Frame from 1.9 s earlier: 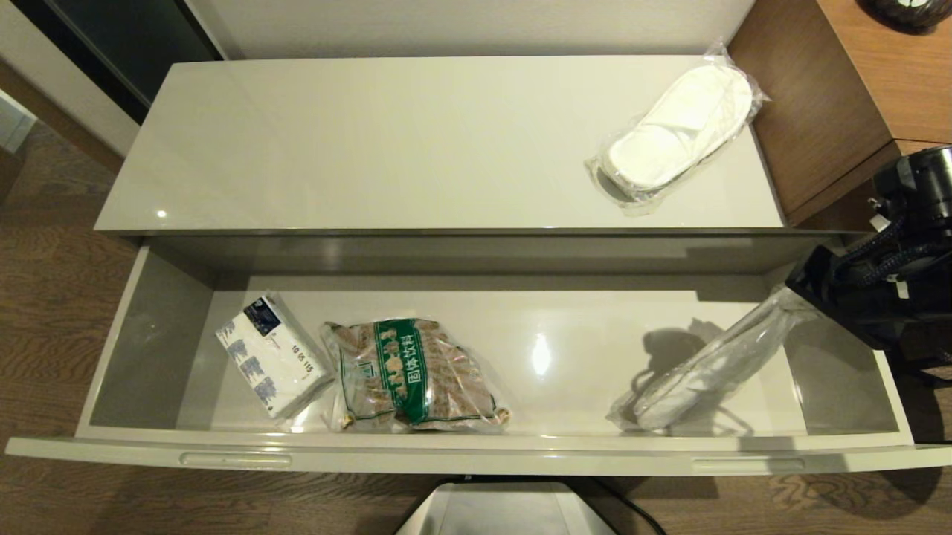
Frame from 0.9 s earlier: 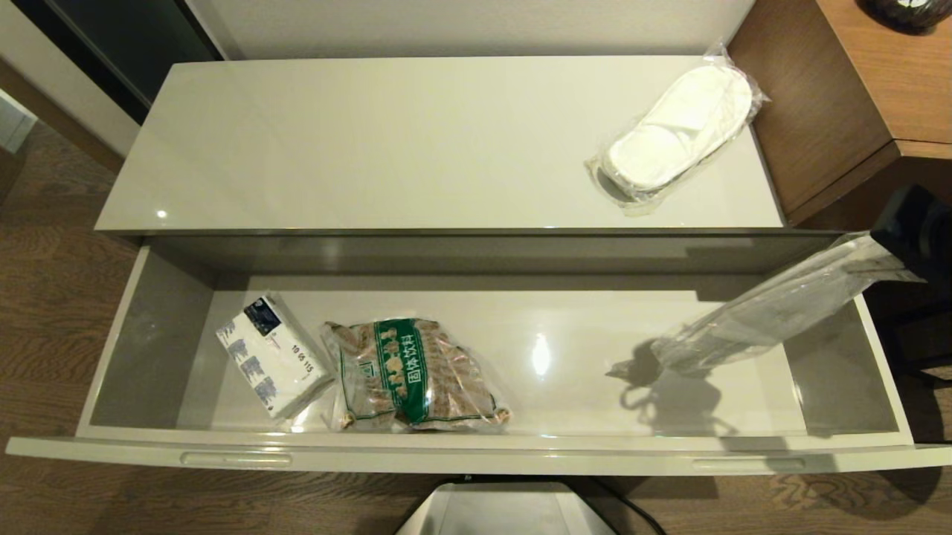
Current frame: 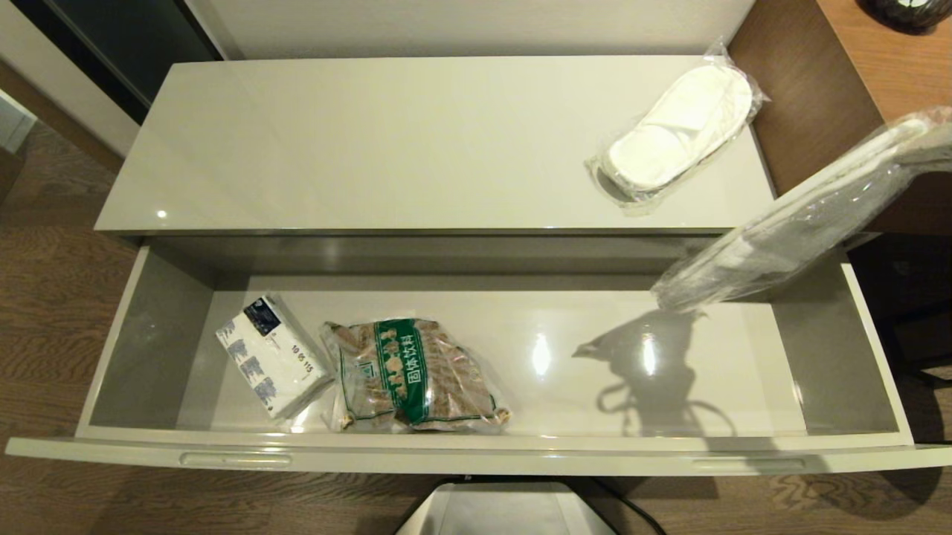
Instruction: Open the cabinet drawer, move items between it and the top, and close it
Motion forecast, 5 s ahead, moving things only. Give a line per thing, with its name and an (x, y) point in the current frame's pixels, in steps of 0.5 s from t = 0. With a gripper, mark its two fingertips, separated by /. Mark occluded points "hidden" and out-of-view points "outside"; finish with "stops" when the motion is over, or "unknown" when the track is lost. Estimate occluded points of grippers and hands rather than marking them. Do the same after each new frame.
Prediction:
wrapped white slippers: (812, 210) (808, 168) (790, 131) (772, 128) (755, 137) (737, 145) (725, 162) (714, 182) (708, 193) stops
robot's right gripper: (885, 154)/(888, 156) (898, 93)/(901, 95) (879, 39)/(881, 41) outside outside (795, 11)/(798, 12) (748, 74)/(750, 74) (735, 127)/(737, 128) (737, 125)/(762, 129) (748, 84)/(806, 91) (789, 28)/(869, 34)

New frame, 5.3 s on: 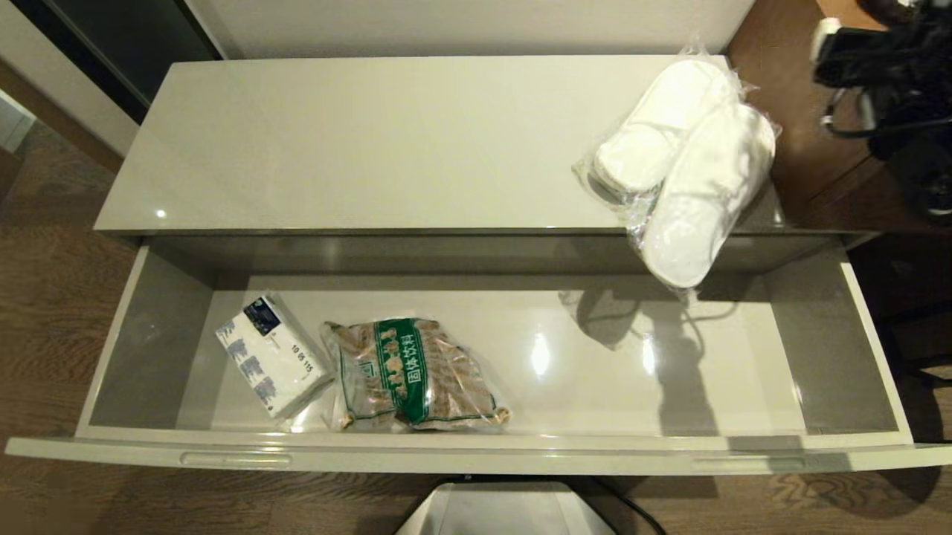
robot's right gripper: (811, 13)/(900, 19) (828, 25)/(934, 23) outside outside outside outside outside outside (768, 211)/(791, 233) (696, 181)/(739, 221) (676, 190)/(728, 234)

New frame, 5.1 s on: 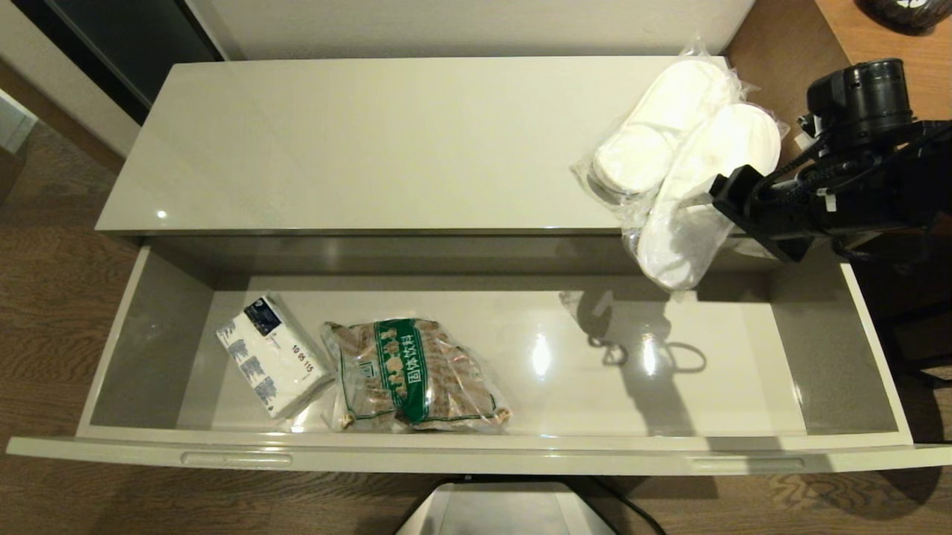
wrapped white slippers: (708, 196) (700, 190) (694, 178) (702, 163) (712, 138) (692, 162) (625, 255) (545, 356) (526, 388) (531, 384) (528, 369)
wrapped white slippers: (662, 129) (655, 124) (647, 118) stops
robot's right gripper: (673, 193)/(728, 236) (671, 203)/(701, 226) (684, 199)/(694, 207) (710, 170)/(717, 176) (735, 137)/(741, 144) (737, 122)/(743, 130) (641, 255)/(646, 259) (549, 357)/(555, 359) (541, 369)/(547, 370) (543, 370)/(554, 374) (547, 322)/(587, 343)

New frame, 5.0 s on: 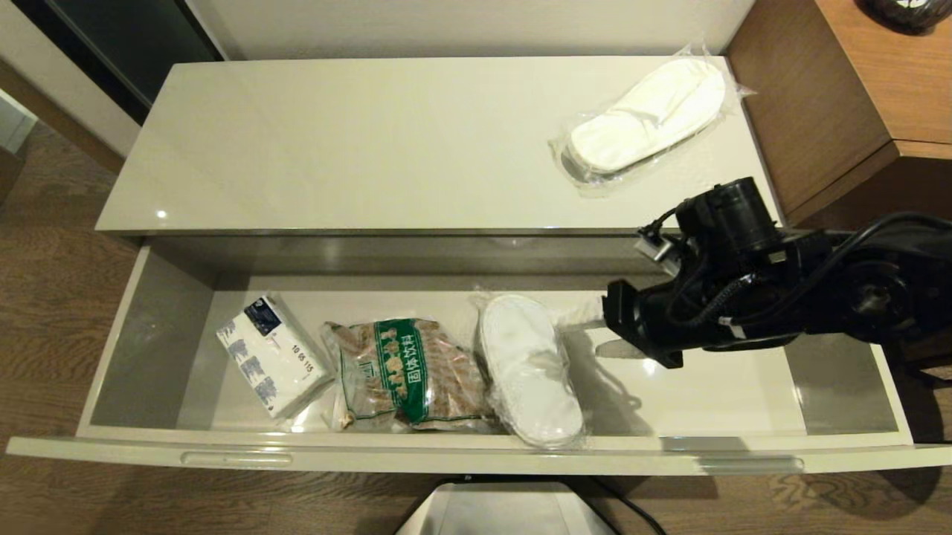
robot's right gripper: (547, 322)/(587, 343) (655, 171)/(709, 214) (687, 125)/(747, 171) (702, 113)/(734, 133) (703, 123)/(712, 128) (654, 108)/(695, 127) (601, 134)/(655, 145) (582, 165)/(639, 173) (602, 165)/(662, 174) (612, 166)/(675, 172) (666, 131)/(738, 141)

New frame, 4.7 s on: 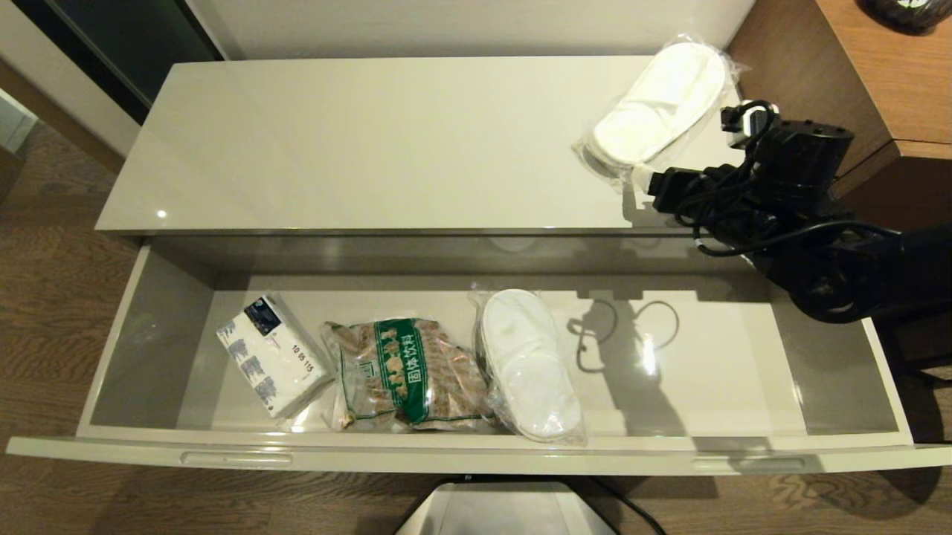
wrapped white slippers: (659, 107) (662, 106) (662, 106) (662, 106) (662, 106) (665, 104) (683, 92) (742, 83) (832, 108) (877, 163) (880, 239)
robot's right gripper: (629, 157)/(695, 164) (701, 94)/(779, 108) (658, 84)/(731, 103) (595, 129)/(662, 140) (583, 164)/(646, 172) (614, 161)/(647, 164) (652, 135)/(654, 135) (751, 82)/(753, 82) outside outside outside

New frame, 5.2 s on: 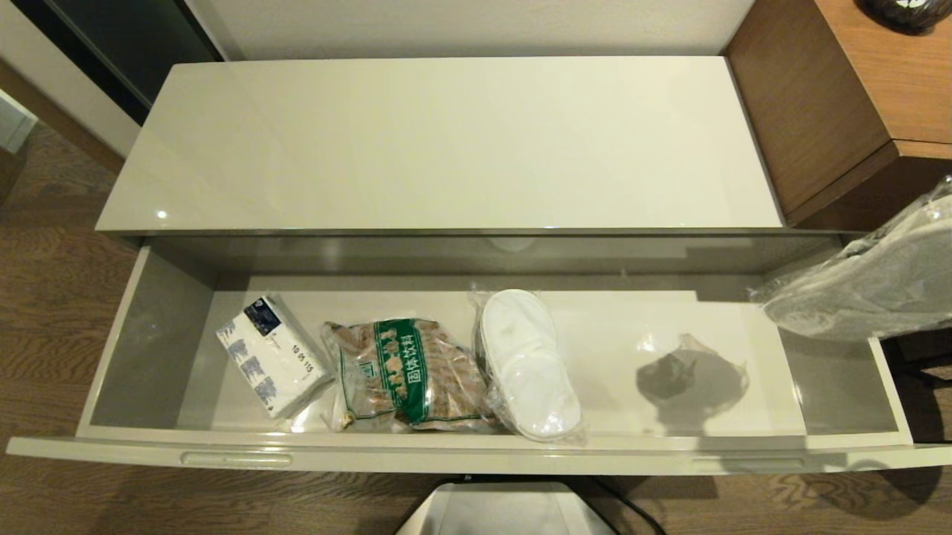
wrapped white slippers: (878, 278) (842, 278) (801, 306) (743, 363) (716, 357) (710, 351) (702, 354) stops
robot's right gripper: outside (911, 272)/(914, 273) (861, 285)/(864, 285) (765, 368)/(768, 369) (707, 404)/(709, 404) (704, 382)/(707, 382) (709, 384)/(766, 394) (786, 446)/(866, 457) (889, 523)/outside outside outside

